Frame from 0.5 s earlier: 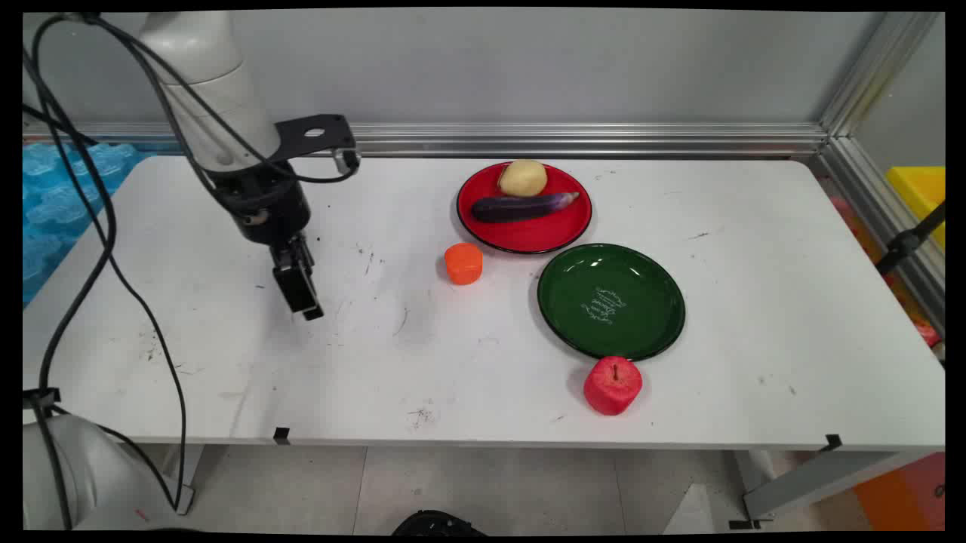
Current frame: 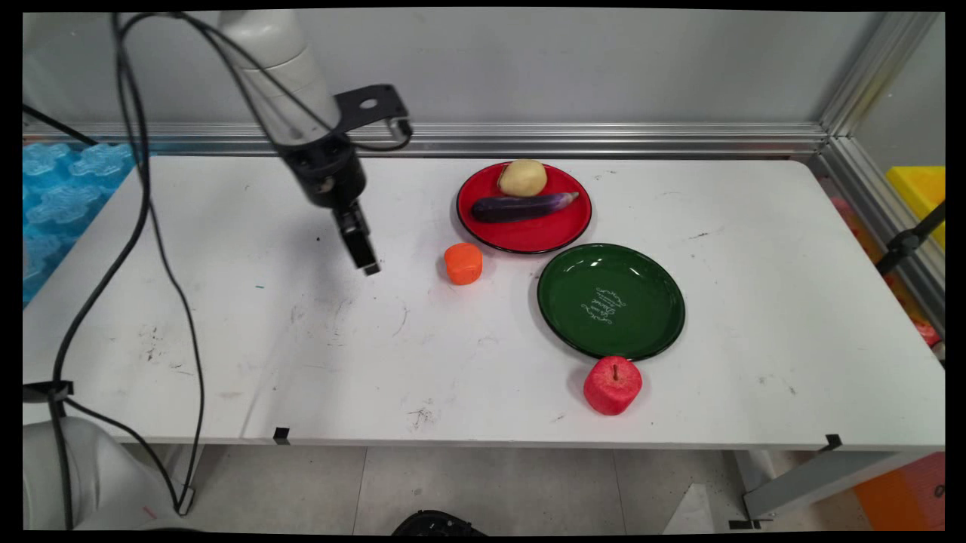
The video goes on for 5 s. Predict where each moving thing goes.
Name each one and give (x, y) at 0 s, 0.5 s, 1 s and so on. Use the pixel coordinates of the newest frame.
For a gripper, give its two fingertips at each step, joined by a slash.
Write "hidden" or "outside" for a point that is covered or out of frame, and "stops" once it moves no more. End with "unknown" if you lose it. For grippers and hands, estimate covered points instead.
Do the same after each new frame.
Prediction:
purple eggplant: (521, 207) (521, 207) (521, 207) (521, 207) (521, 207) (521, 207) (522, 206) (529, 204) (536, 202) (539, 209) (522, 230)
robot gripper: (373, 271)/(365, 238) (404, 251)/(396, 220) (435, 231)/(426, 202) (464, 213)/(455, 186) (478, 215)/(469, 188) (485, 219)/(476, 193) (490, 221)/(481, 198) (496, 217)/(489, 198) (503, 213)/(497, 198) (503, 223)/(497, 208) (483, 245)/(478, 230)

